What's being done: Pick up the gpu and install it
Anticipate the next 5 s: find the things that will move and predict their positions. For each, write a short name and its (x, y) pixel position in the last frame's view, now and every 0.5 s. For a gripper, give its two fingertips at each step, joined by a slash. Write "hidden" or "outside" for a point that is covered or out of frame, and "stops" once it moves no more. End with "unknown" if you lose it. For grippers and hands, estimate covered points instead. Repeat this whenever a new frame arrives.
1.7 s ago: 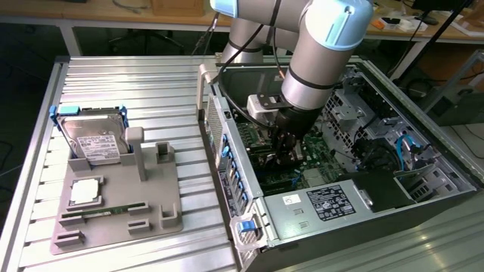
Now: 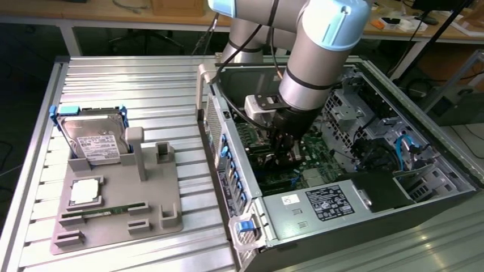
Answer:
gripper: (269, 158)/(272, 165) (268, 160)/(271, 166) (268, 160)/(270, 167) (268, 160)/(270, 167) (267, 161)/(270, 167) (267, 160)/(270, 167) (267, 155)/(272, 169) (269, 145)/(277, 165) (271, 141)/(279, 160) (272, 145)/(277, 157) (274, 150)/(275, 152)

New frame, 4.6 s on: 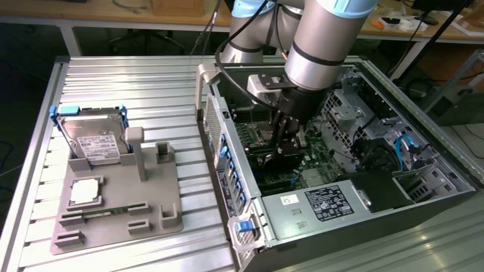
gripper: (272, 146)/(277, 156) (274, 150)/(275, 152) (274, 151)/(275, 151) (274, 151)/(275, 151) (274, 151)/(275, 151) (271, 151)/(271, 151) (266, 149)/(266, 149) (262, 150)/(262, 150) stops

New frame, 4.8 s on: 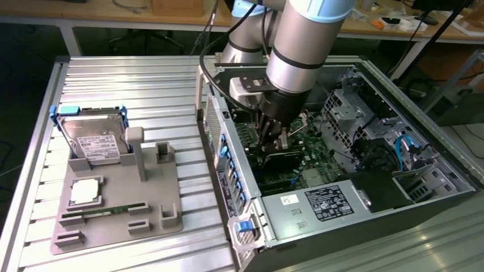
gripper: (261, 152)/(261, 153) (260, 154)/(260, 154) (260, 154)/(260, 154) (260, 146)/(260, 147) (246, 146)/(246, 146) (238, 146)/(238, 147) stops

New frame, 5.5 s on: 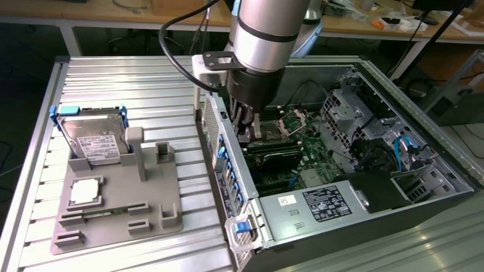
gripper: (235, 144)/(235, 145) (234, 145)/(235, 145) (233, 145)/(233, 145) (233, 146)/(234, 146) (234, 147)/(234, 147) (234, 147)/(234, 147) (233, 147)/(233, 148) (233, 148)/(233, 148) (235, 143)/(235, 144) (239, 142)/(239, 143) (247, 142)/(247, 142)

